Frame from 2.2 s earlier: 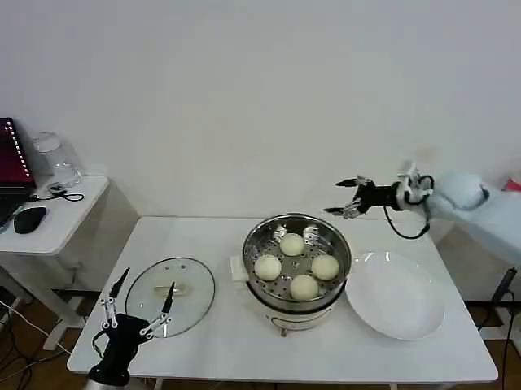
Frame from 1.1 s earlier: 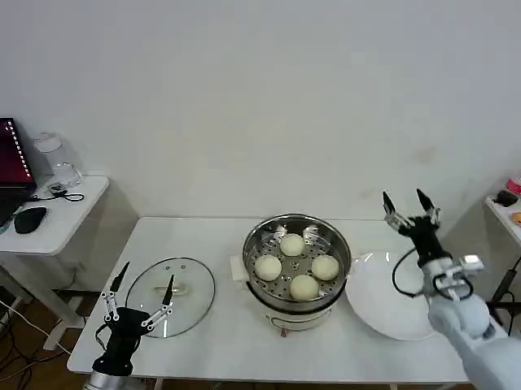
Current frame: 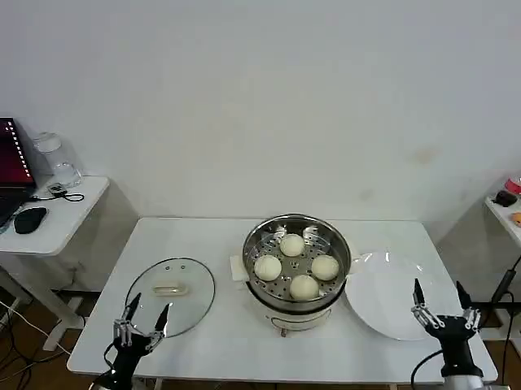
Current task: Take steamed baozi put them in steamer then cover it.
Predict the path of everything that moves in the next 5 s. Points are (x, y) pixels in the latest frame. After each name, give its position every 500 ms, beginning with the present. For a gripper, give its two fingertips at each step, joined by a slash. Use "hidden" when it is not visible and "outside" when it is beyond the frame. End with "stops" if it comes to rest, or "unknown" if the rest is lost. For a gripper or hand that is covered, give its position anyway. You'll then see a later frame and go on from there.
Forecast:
glass lid with cream handle: (170, 297) (170, 297) (170, 297) (170, 297) (171, 295) (171, 295) (165, 288) (159, 281) (150, 261) (162, 234) (209, 230)
robot's left gripper: (145, 296)/(171, 306) (161, 295)/(178, 306) (163, 285)/(176, 298) (158, 275)/(170, 289) (159, 271)/(170, 285) (163, 265)/(173, 280) (175, 272)/(175, 272) (173, 273)/(173, 273) (150, 242)/(150, 242) (162, 209)/(162, 209) (213, 201)/(213, 201)
robot's right gripper: (422, 276)/(458, 279) (423, 289)/(460, 293) (418, 298)/(454, 302) (416, 301)/(453, 306) (413, 304)/(450, 309) (409, 307)/(446, 311) (408, 307)/(445, 312) (408, 306)/(445, 310) (404, 301)/(441, 305) (405, 301)/(442, 305) (406, 304)/(444, 308)

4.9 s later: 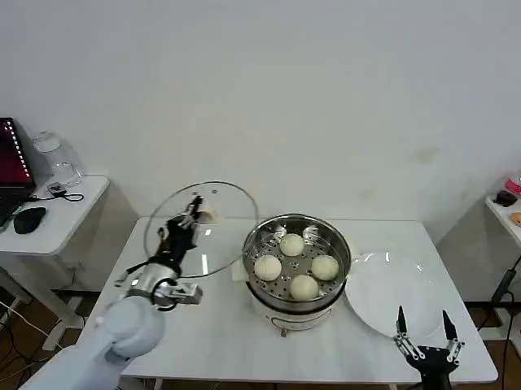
glass lid with cream handle: (201, 229) (241, 235) (281, 241) (292, 245) (298, 251) (299, 256) stops
robot's left gripper: (201, 202)/(201, 202) (255, 203)/(255, 203) (289, 212)/(289, 212) (306, 218)/(306, 218) (311, 224)/(311, 224) (310, 231)/(310, 231) (310, 230)/(310, 230) (309, 231)/(309, 232) (306, 219)/(305, 241) (296, 221)/(296, 243) (268, 220)/(279, 244)
robot's right gripper: (406, 304)/(444, 308) (407, 305)/(445, 309) (405, 305)/(442, 310) (403, 306)/(440, 310) (400, 307)/(437, 311) (399, 307)/(436, 310) (399, 305)/(437, 308) (399, 305)/(436, 308) (397, 307)/(434, 310) (397, 309)/(434, 312) (402, 303)/(439, 307)

